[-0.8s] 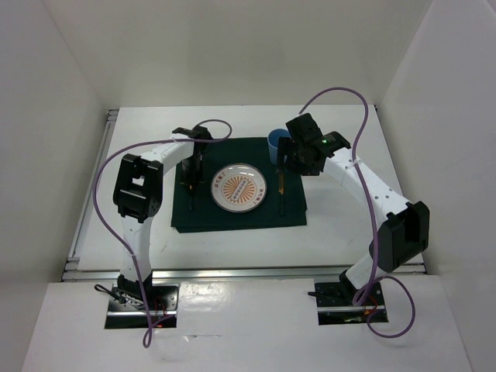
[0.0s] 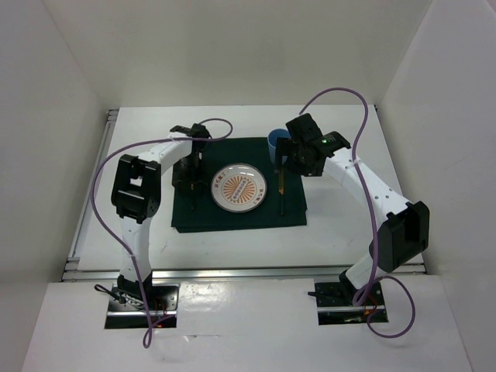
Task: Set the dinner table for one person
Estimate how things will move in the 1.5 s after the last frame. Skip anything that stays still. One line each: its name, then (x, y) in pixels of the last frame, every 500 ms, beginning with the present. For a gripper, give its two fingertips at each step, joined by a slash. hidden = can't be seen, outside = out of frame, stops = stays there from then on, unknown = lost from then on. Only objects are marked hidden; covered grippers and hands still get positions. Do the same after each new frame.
robot's left gripper: (181, 193)/(199, 193) (138, 158)/(161, 157) (101, 204)/(123, 197) (106, 200)/(128, 194)
robot's right gripper: (278, 172)/(304, 174) (315, 177)/(340, 188) (327, 180)/(350, 196) (323, 181)/(346, 196)

